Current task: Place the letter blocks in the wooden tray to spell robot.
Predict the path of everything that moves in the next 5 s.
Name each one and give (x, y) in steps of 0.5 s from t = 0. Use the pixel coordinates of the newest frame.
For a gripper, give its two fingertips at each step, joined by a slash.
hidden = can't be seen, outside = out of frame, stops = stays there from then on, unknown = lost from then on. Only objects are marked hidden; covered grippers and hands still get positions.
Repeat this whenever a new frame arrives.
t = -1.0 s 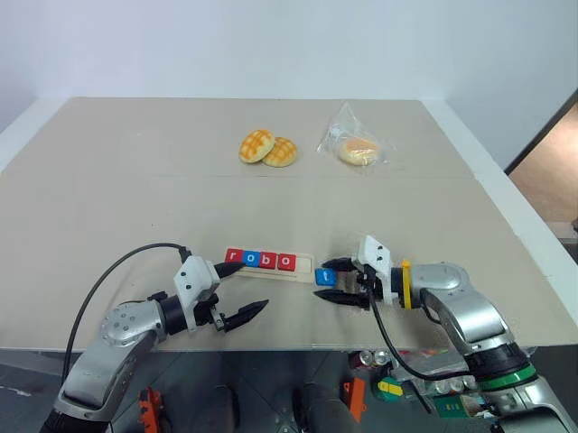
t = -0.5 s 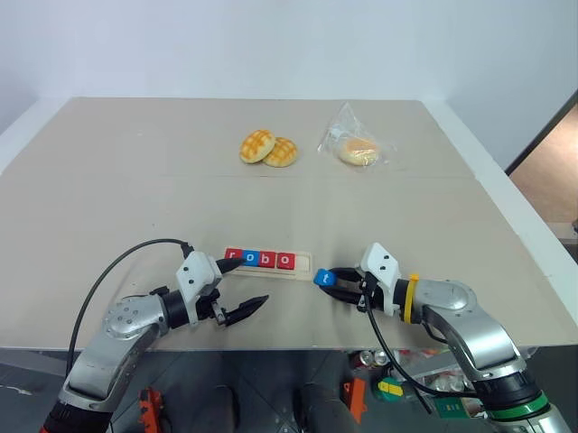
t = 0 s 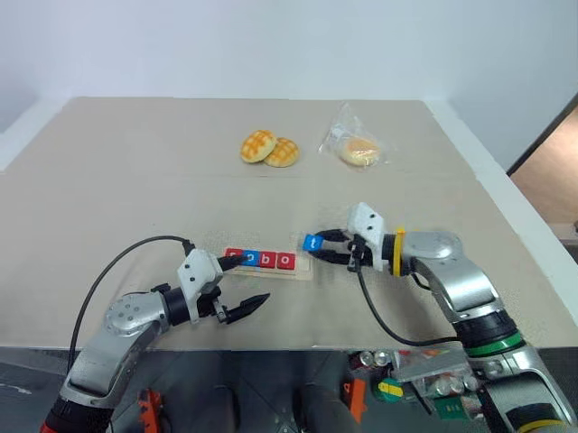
blue letter t block: (312, 244) (307, 252) (301, 260) (298, 263) (295, 262) (295, 262) (294, 262) (294, 260) (294, 260) (294, 261) (295, 253)
right gripper: (312, 235)/(307, 251) (306, 242)/(302, 260) (300, 250)/(297, 269) (297, 253)/(294, 272) (294, 252)/(292, 271) (294, 252)/(291, 271) (293, 252)/(291, 271) (293, 251)/(291, 269) (292, 245)/(291, 277) (292, 215)/(282, 241) (303, 234)/(304, 237)

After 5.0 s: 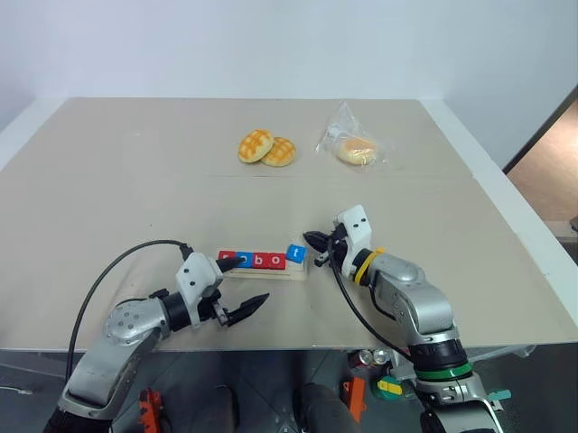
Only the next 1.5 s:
right gripper: (303, 234)/(304, 237) (300, 242)/(302, 245) (299, 243)/(301, 247) (297, 246)/(300, 249)

